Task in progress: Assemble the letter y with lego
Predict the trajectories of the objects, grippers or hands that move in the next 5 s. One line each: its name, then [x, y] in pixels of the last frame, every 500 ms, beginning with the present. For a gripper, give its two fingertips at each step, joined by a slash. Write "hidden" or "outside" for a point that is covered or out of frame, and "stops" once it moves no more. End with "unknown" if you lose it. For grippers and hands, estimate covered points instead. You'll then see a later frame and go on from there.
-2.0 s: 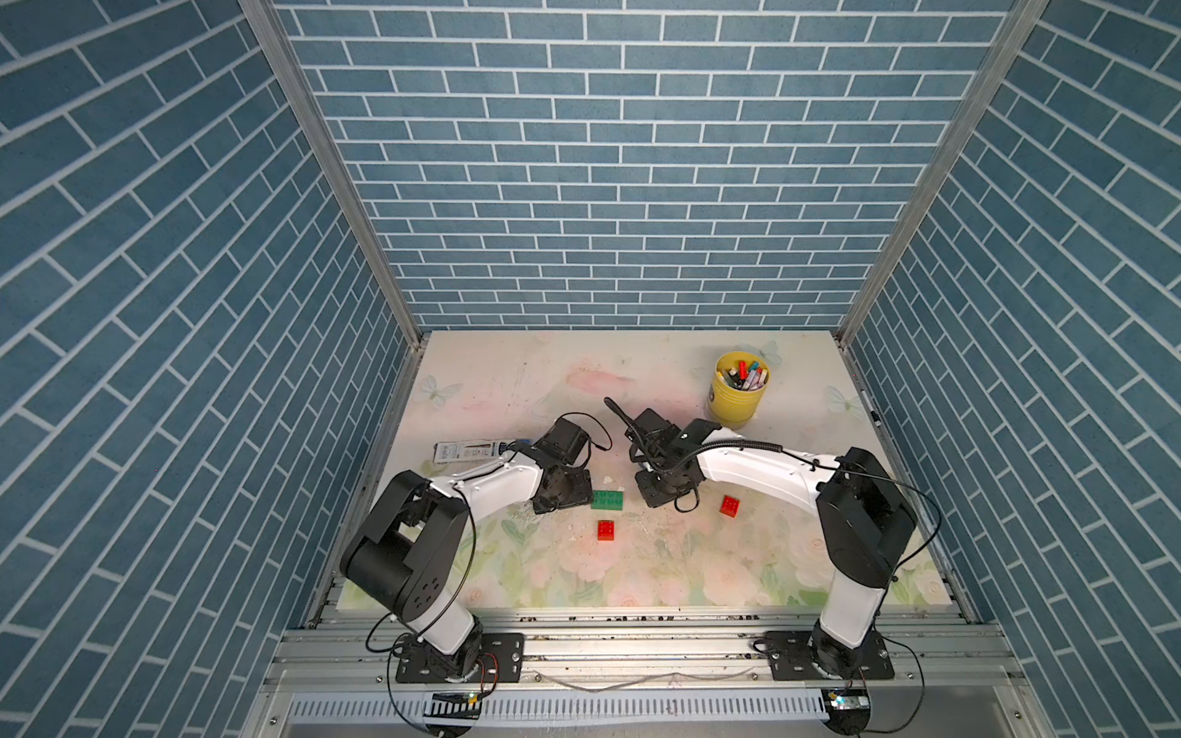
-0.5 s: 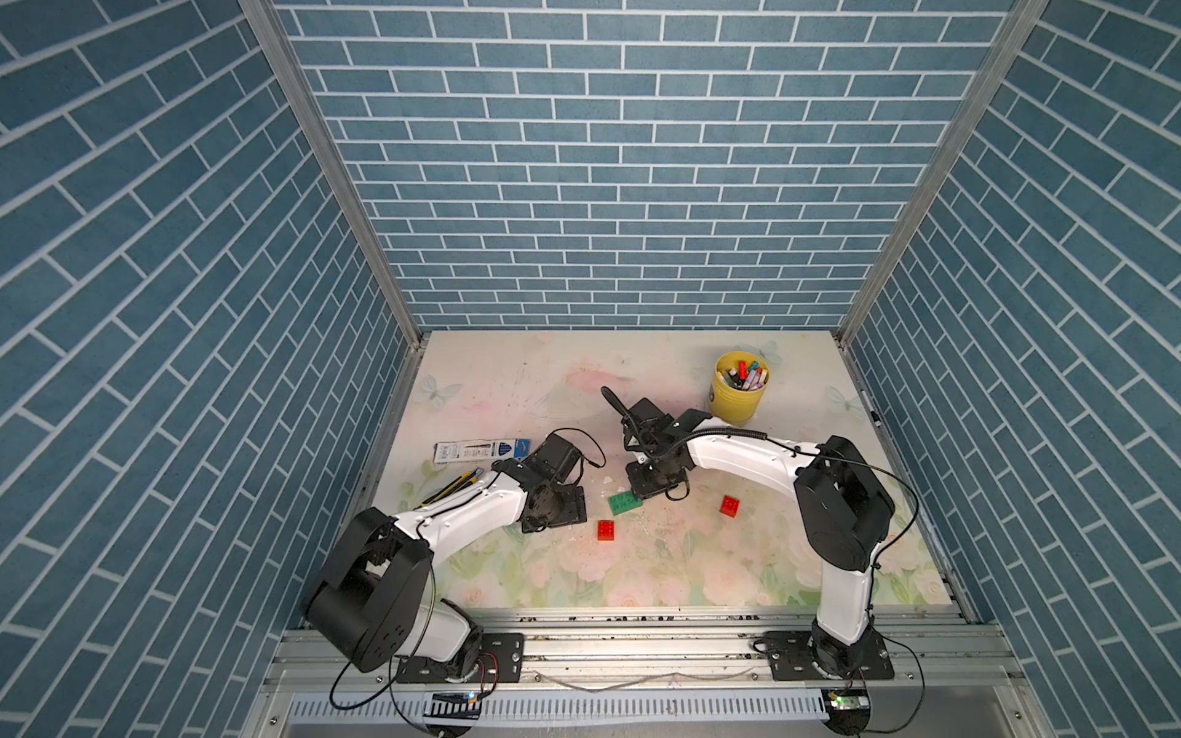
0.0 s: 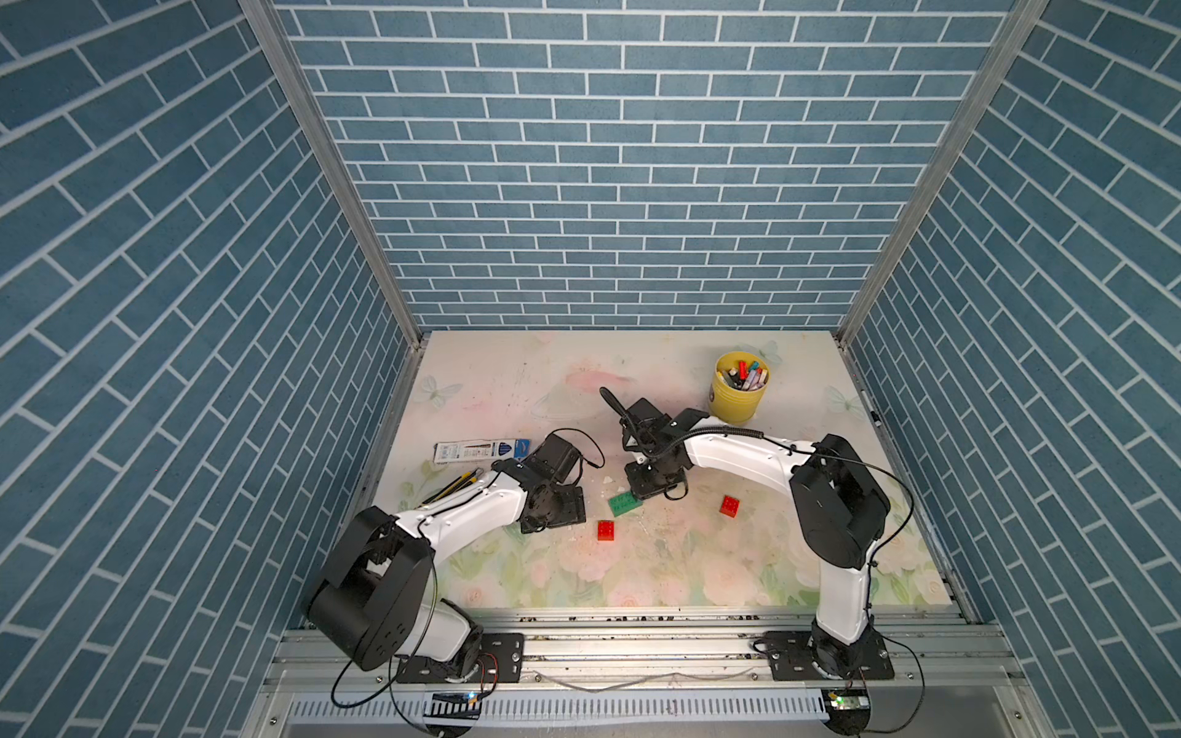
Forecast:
robot's left gripper: [544, 520]/[580, 513] [543, 522]/[578, 515] [541, 522]/[576, 515] [541, 523]/[577, 516] [562, 520]/[594, 516] [593, 522]/[624, 524] [596, 532]/[611, 532] [594, 513]/[608, 514] [578, 508]/[593, 508] [586, 500]/[601, 500] [599, 495]/[614, 494]
robot's right gripper: [634, 496]/[646, 491] [634, 498]/[646, 492] [635, 495]/[648, 490] [644, 498]/[666, 494] [660, 489]/[684, 485] [702, 493]/[727, 494] [703, 490]/[727, 491] [691, 495]/[710, 495] [657, 486]/[672, 484] [657, 500]/[672, 496] [673, 502]/[689, 499]

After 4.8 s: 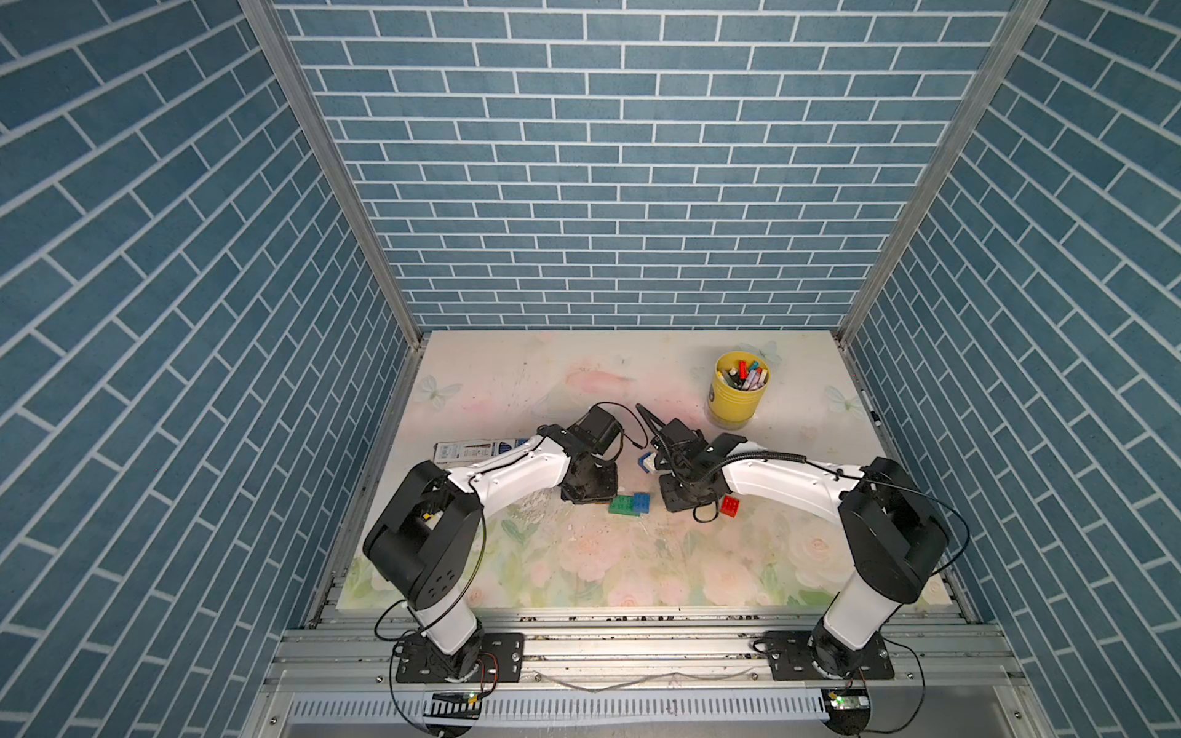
robot's left gripper: [596, 497]/[610, 496] [602, 495]/[616, 494] [602, 496]/[616, 495] [602, 491]/[616, 491] [601, 500]/[615, 500] [604, 501]/[618, 502] [605, 501]/[619, 503] [605, 499]/[620, 501] [603, 495]/[630, 499] [601, 478]/[632, 481] [583, 485]/[615, 488]
robot's right gripper: [670, 501]/[685, 497] [674, 501]/[689, 499] [675, 501]/[690, 498] [676, 503]/[691, 500] [676, 503]/[691, 500] [677, 503]/[692, 500] [685, 500]/[701, 498] [700, 492]/[719, 490] [717, 497]/[745, 498] [721, 501]/[746, 505] [724, 506]/[737, 508]

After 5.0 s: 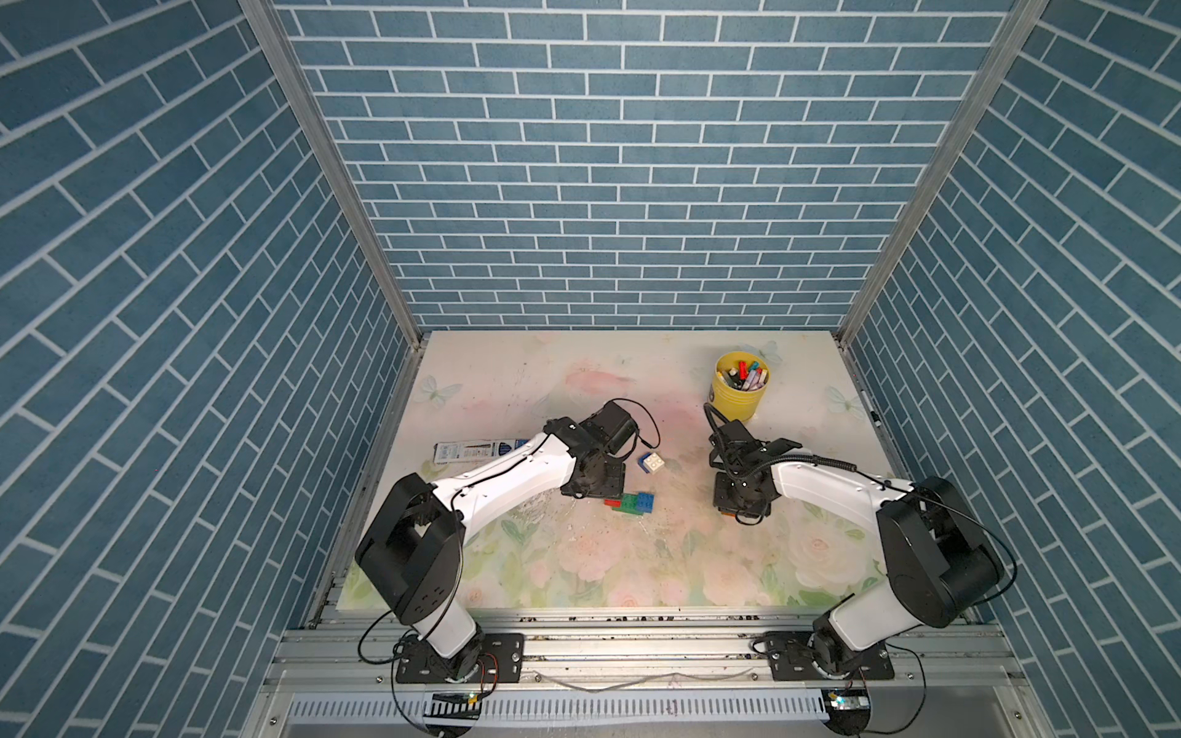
robot's left gripper: [583, 485]/[615, 488] [532, 507]/[565, 502] [508, 523]/[541, 510] [506, 526]/[538, 512] [503, 530]/[536, 516] [516, 525]/[547, 512] [528, 530]/[558, 518] stops
robot's right gripper: [724, 506]/[737, 508] [672, 491]/[686, 488] [608, 512]/[620, 506] [590, 516]/[601, 510] [587, 523]/[604, 513] [601, 498]/[619, 486] [617, 508]/[635, 494] [616, 512]/[633, 498] [621, 501]/[638, 486] [623, 511]/[638, 497] [625, 512]/[634, 503]

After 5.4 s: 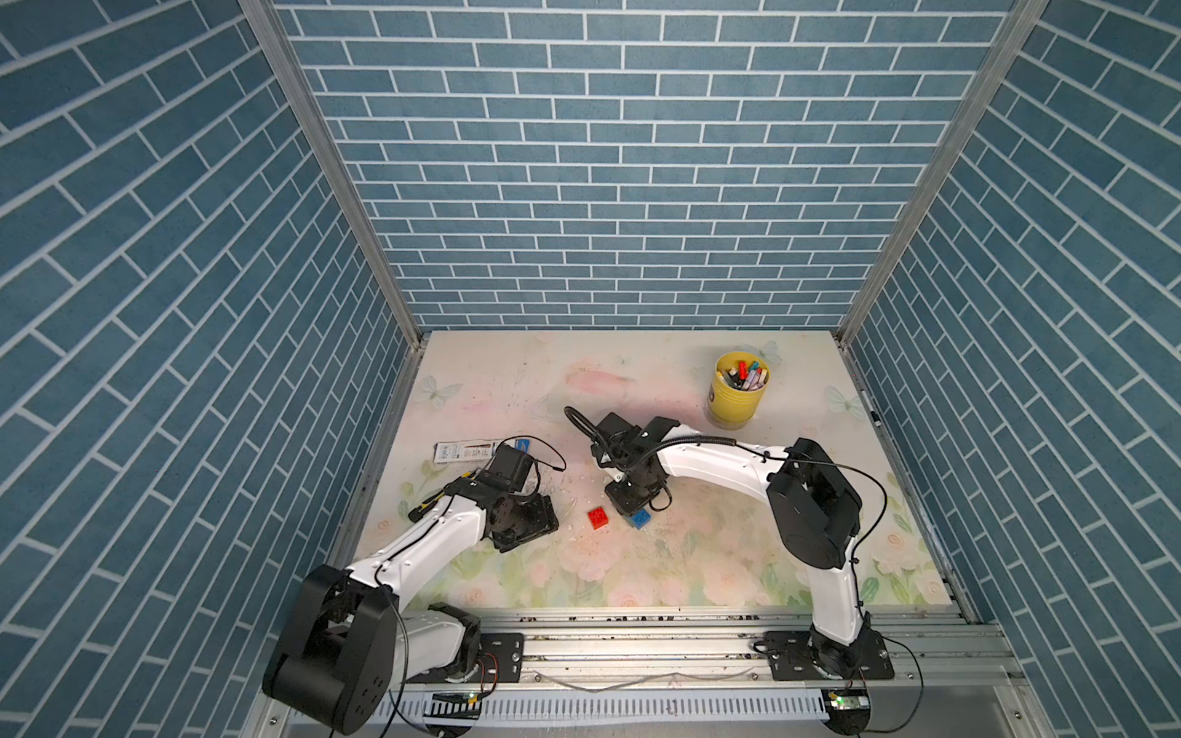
green lego brick: [629, 509] hidden hidden hidden hidden hidden hidden hidden hidden hidden [694, 493]
blue lego brick: [638, 517] [618, 507] [608, 520] [607, 522] [605, 522] [605, 522] [617, 519] [650, 514] [690, 509] [698, 504] [701, 502]
robot's left gripper: [527, 537]/[558, 524] [526, 544]/[557, 531] [528, 544]/[558, 531] [528, 545]/[558, 532] [527, 545]/[557, 532] [526, 545]/[557, 532] [526, 546]/[556, 533] [540, 536]/[570, 526] [563, 523]/[594, 516] stops
robot's right gripper: [620, 512]/[630, 504] [601, 498]/[614, 492] [592, 512]/[604, 505] [589, 515]/[602, 509] [589, 517]/[601, 511] [589, 518]/[601, 512] [595, 513]/[608, 507] [637, 495]/[651, 490] [684, 498]/[698, 495] stops

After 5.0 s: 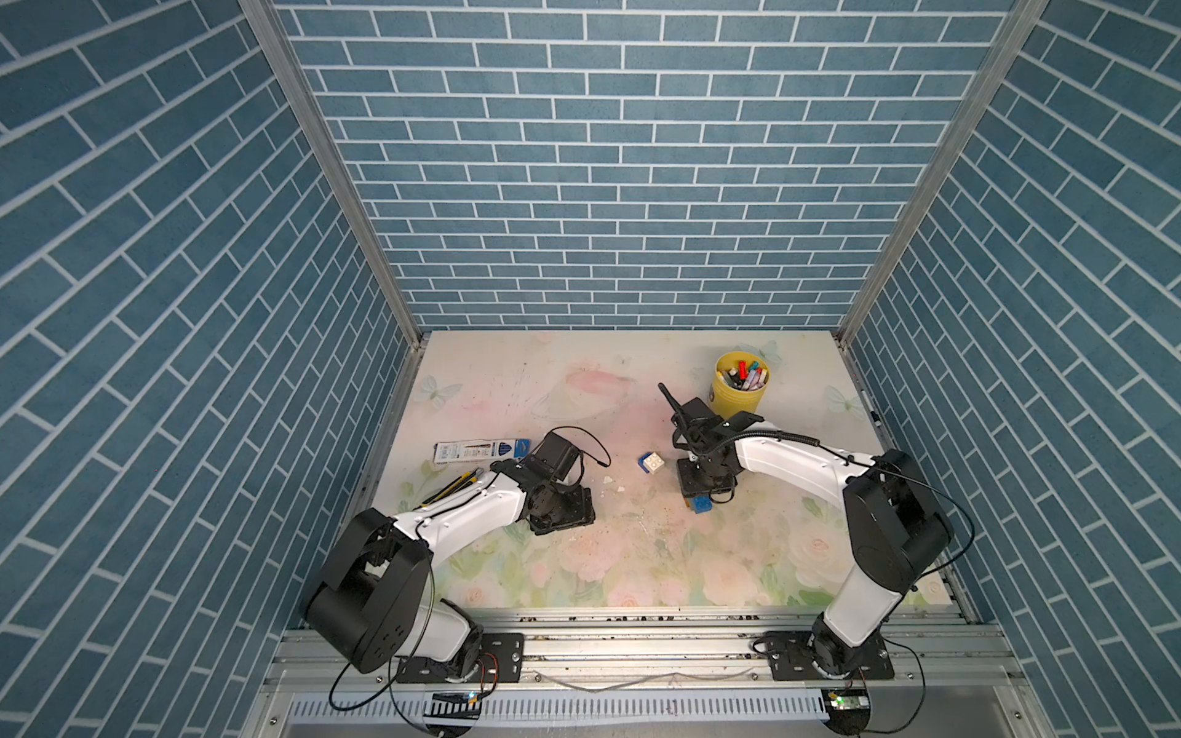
white and blue lego piece: [651, 461] [651, 461] [651, 461] [650, 463] [625, 481] [613, 490] stops
robot's left gripper: [563, 524]/[594, 517] [563, 519]/[594, 512] [561, 515]/[593, 508] [557, 510]/[590, 503] [548, 514]/[581, 506] [542, 520]/[575, 510] [543, 521]/[575, 511] [567, 512]/[595, 502] [582, 509]/[607, 498] [585, 504]/[609, 494] [591, 499]/[613, 492]
robot's right gripper: [684, 491]/[704, 488] [678, 463]/[700, 459] [649, 463]/[669, 456] [644, 465]/[657, 461] [620, 491]/[631, 483] [613, 495]/[622, 486] [612, 500]/[626, 485] [640, 486]/[657, 473] [656, 484]/[675, 475] stops

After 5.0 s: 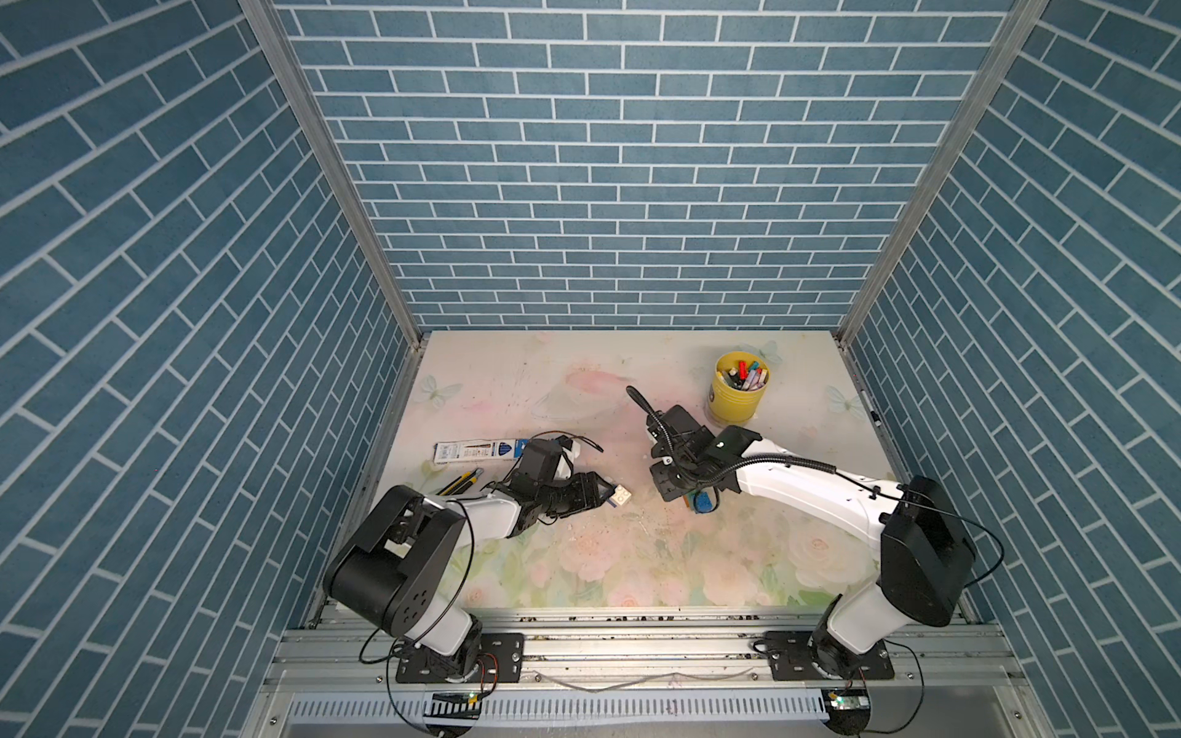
green lego brick: [694, 493] [694, 493] [694, 493] [694, 493] [694, 493] hidden hidden [648, 487] [639, 487] stops
blue lego brick: [701, 502] [701, 502] [701, 502] [701, 502] [701, 502] [699, 504] [684, 501] [660, 498] [652, 498] stops
robot's right gripper: [656, 482]/[675, 474] [660, 482]/[678, 474] [662, 480]/[680, 473] [668, 478]/[687, 471] [683, 483]/[704, 478] [685, 494]/[699, 491] [666, 496]/[679, 490] [638, 491]/[648, 483] [629, 494]/[639, 485] stops

